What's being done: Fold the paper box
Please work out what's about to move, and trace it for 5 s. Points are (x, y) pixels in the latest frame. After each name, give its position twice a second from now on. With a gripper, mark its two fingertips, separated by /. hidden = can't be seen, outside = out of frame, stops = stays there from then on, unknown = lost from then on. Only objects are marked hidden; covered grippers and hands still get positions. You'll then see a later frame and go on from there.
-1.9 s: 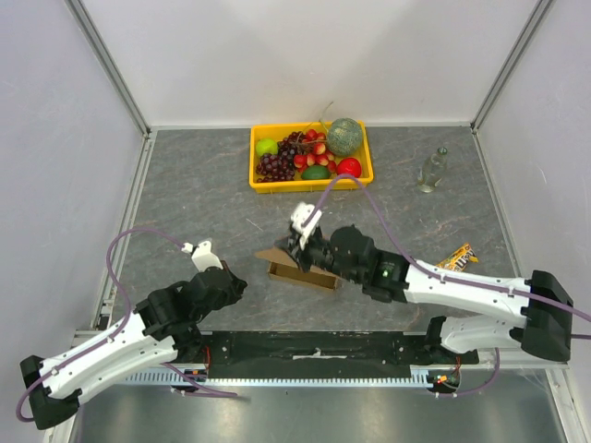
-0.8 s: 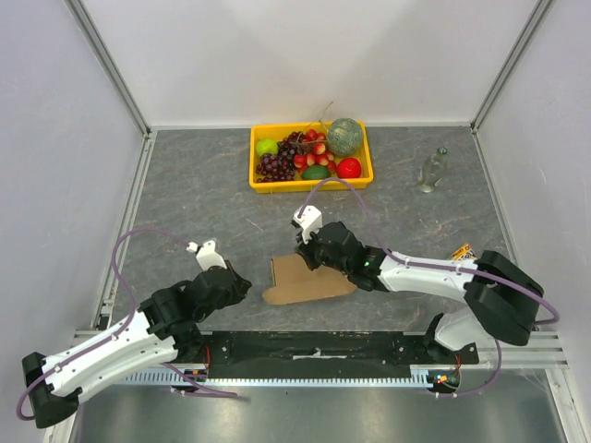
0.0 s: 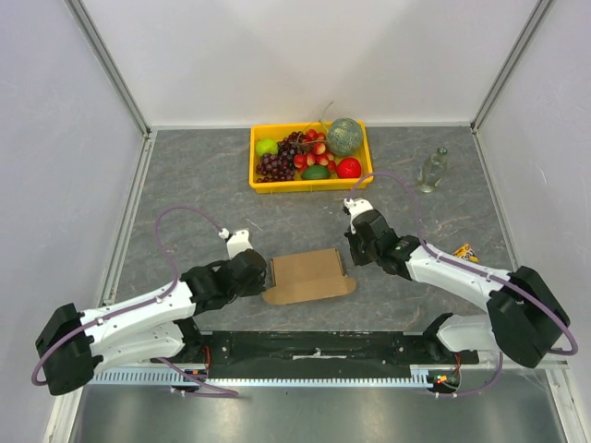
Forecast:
brown cardboard box: (308, 276) (308, 276) (314, 252) (313, 247) stops
robot's left gripper: (262, 280)/(262, 280) (272, 278)/(272, 278) (277, 250)/(277, 250) (258, 237)/(258, 237) (260, 242)/(260, 242) (264, 242)/(264, 241) (270, 259)/(285, 258) (277, 266)/(293, 267) (272, 266)/(288, 266) (274, 265)/(291, 265) (281, 264)/(296, 264)
robot's right gripper: (353, 252)/(353, 252) (342, 264)/(342, 264) (346, 242)/(346, 242) (344, 217)/(344, 217) (310, 248)/(310, 248) (321, 235)/(323, 234) (342, 249)/(365, 242) (336, 260)/(355, 253) (334, 262)/(353, 256) (333, 263)/(351, 256) (331, 264)/(348, 258)

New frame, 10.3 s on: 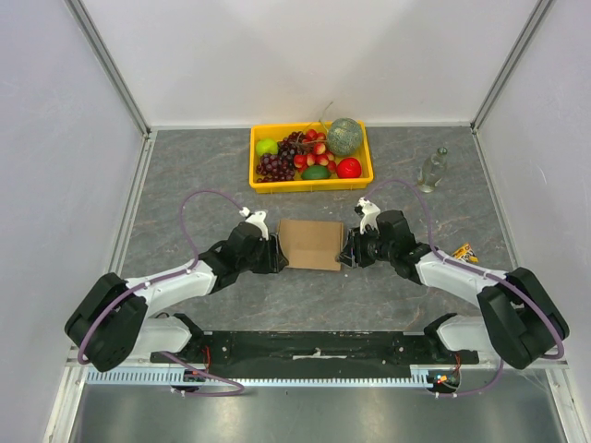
robot's left gripper: (274, 261)/(287, 261) (269, 259)/(282, 259) (269, 260)/(282, 261) (271, 258)/(284, 259) (272, 252)/(286, 253) (268, 250)/(282, 251) (260, 249)/(270, 248) (271, 247)/(278, 247) (274, 242)/(281, 242) stops
robot's right gripper: (337, 258)/(344, 255) (338, 256)/(345, 253) (335, 230)/(346, 226) (323, 219)/(326, 217) (321, 217)/(324, 216) (324, 219)/(327, 217) (324, 197)/(328, 195) (320, 197)/(323, 196) (310, 205)/(311, 204) (306, 207)/(307, 207) (318, 210)/(319, 209)

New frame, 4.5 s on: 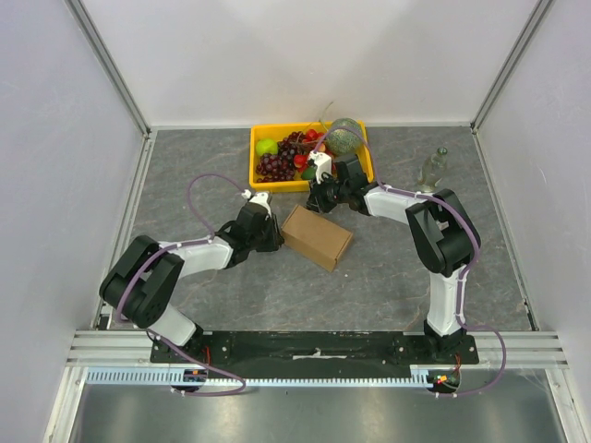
robot's left gripper: (277, 240)/(283, 240) (273, 240)/(277, 240) (289, 256)/(289, 256) (307, 273)/(307, 273) (312, 272)/(312, 272) (301, 271)/(301, 271) (294, 257)/(294, 257) (308, 254)/(308, 254) (296, 249)/(296, 249) (297, 230)/(297, 230) (301, 229)/(301, 229)
robot's right gripper: (306, 207)/(307, 207) (322, 211)/(323, 210) (345, 233)/(345, 233) (344, 248)/(344, 248) (341, 255)/(341, 255) (347, 254)/(347, 254) (343, 240)/(343, 240) (338, 241)/(338, 241) (345, 237)/(345, 237) (337, 224)/(337, 224) (332, 226)/(332, 226)

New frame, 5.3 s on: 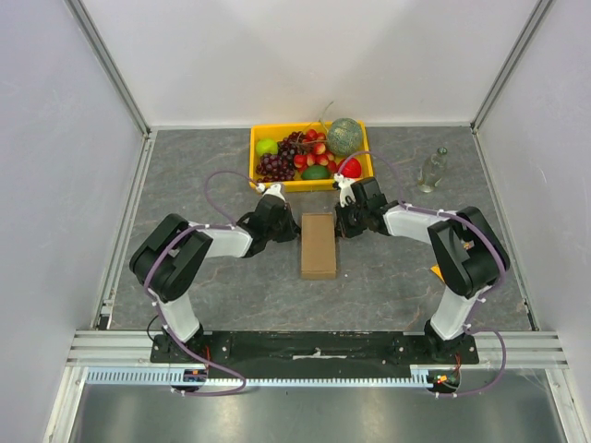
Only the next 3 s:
robot's left gripper: (300, 232)/(300, 232) (292, 234)/(292, 234) (299, 229)/(299, 229) (287, 246)/(287, 246) (307, 263)/(307, 263) (304, 272)/(304, 272) (265, 272)/(284, 267)
robot's right gripper: (335, 234)/(335, 234) (344, 233)/(344, 233) (333, 232)/(333, 232) (350, 244)/(350, 244) (343, 264)/(343, 264) (351, 269)/(351, 269) (377, 246)/(396, 247)

